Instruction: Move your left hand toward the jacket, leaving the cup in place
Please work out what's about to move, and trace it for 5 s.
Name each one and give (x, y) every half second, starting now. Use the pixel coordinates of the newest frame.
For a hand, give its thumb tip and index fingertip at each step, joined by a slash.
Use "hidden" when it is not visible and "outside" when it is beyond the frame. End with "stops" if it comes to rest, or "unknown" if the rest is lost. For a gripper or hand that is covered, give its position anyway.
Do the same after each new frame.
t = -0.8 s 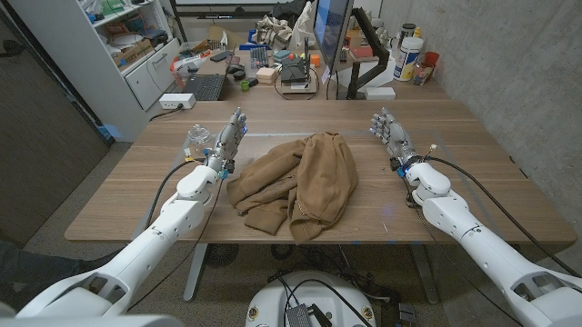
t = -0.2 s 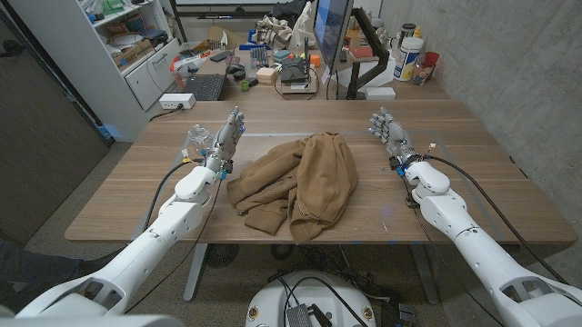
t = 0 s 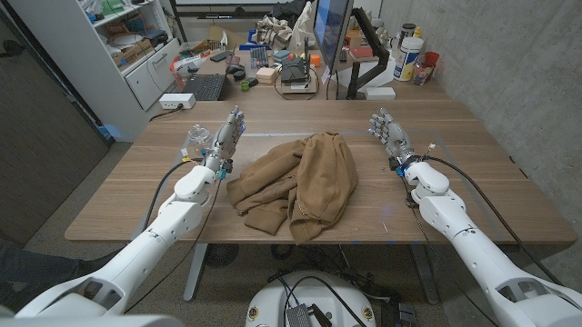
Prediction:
left robot hand: (241, 113)/(236, 106) (242, 106)/(238, 100) (244, 101)/(240, 95) (246, 97)/(243, 91) (248, 92)/(244, 87) (248, 89)/(245, 84) (251, 86)/(248, 81) (256, 83)/(252, 77) (263, 81)/(256, 72) (273, 78)/(264, 68) (281, 80)/(276, 67)

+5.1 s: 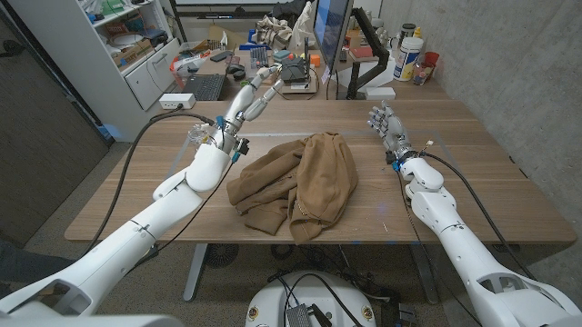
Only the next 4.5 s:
left robot hand: (282, 81)/(277, 67) (295, 86)/(288, 71) (306, 92)/(299, 74) (312, 99)/(306, 78) (318, 105)/(312, 83) (323, 113)/(317, 90) (328, 120)/(322, 98) (332, 127)/(327, 106) (333, 132)/(328, 111) (334, 134)/(328, 114)

